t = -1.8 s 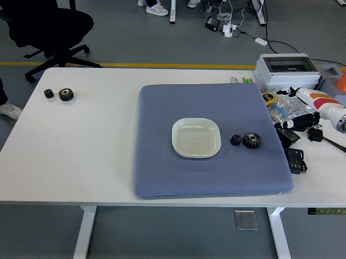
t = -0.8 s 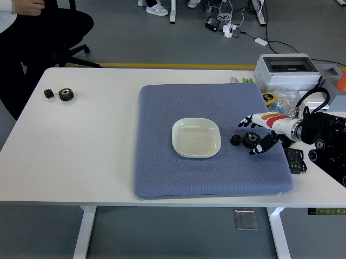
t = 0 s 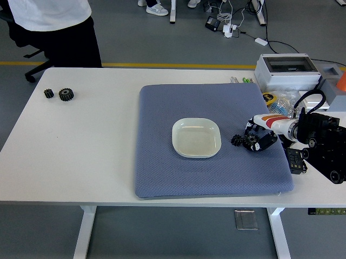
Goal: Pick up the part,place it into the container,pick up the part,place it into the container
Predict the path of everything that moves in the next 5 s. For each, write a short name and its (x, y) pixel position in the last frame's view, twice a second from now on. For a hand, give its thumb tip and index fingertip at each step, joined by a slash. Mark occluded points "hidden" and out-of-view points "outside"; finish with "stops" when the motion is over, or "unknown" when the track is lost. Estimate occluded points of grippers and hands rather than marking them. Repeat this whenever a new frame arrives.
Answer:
large black gear: (251, 141) (252, 141) (252, 138) (241, 125) (209, 127) (182, 144) (176, 149) (176, 149) (180, 149) (186, 148) (187, 148)
shallow white container: (196, 138) (196, 138) (196, 138) (196, 138) (196, 138) (191, 137) (189, 141) (189, 142) (191, 141) (196, 140) (196, 139)
white and black robot hand: (252, 148)/(245, 135) (252, 148)/(246, 136) (252, 145)/(247, 133) (242, 132)/(236, 120) (211, 135)/(203, 121) (198, 142)/(188, 113) (209, 132)/(201, 94) (237, 145)/(230, 116) (232, 147)/(229, 129) (234, 148)/(231, 139) (236, 147)/(233, 137)
human hand with bead bracelet on the left: outside outside (101, 45)/(101, 51) (92, 47)/(89, 50) (93, 51)/(89, 54) (90, 55)/(86, 57) (89, 57)/(86, 60) (140, 83)/(139, 94) (167, 121)/(162, 141) (175, 129)/(171, 150) (137, 86)/(135, 96)
human hand with black watch on the right: outside outside (176, 36)/(180, 36) (199, 51)/(203, 49) (197, 49)/(201, 50) (194, 49)/(198, 47) (193, 50)/(196, 47) (197, 53)/(200, 52) (208, 49)/(211, 48) (207, 47)/(210, 47) (204, 53)/(207, 52)

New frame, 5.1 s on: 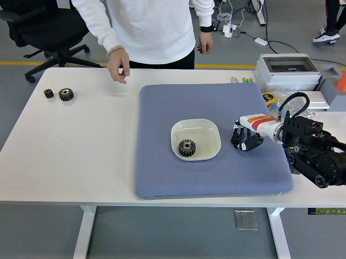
small black gear: (236, 140) (235, 128) (220, 120) (209, 126) (208, 133) stops
white and black robot hand: (237, 147)/(233, 137) (237, 135)/(232, 126) (221, 127)/(215, 119) (207, 132)/(205, 114) (208, 131)/(209, 104) (222, 117)/(228, 95) (259, 100)/(248, 87) (293, 87)/(270, 85) (311, 101)/(289, 105) (325, 107)/(305, 109) (325, 106)/(305, 106)
human hand with bead bracelet on the left: (128, 75)/(126, 83) (102, 67)/(100, 71) (89, 63)/(87, 66) (86, 62)/(83, 66) (85, 51)/(84, 53) outside outside outside outside outside outside
human hand with black watch on the right: (204, 54)/(207, 53) (198, 55)/(201, 55) (193, 55)/(196, 56) (190, 56)/(193, 56) (184, 61)/(188, 62) (150, 63)/(154, 62) outside outside outside outside outside

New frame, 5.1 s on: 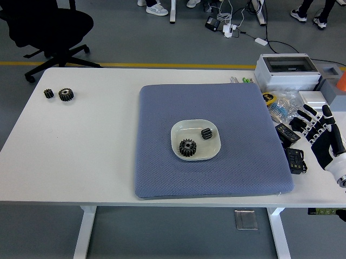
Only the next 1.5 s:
white and black robot hand: (325, 105)/(304, 106) (329, 105)/(311, 106) (323, 106)/(308, 106) (330, 103)/(316, 102)

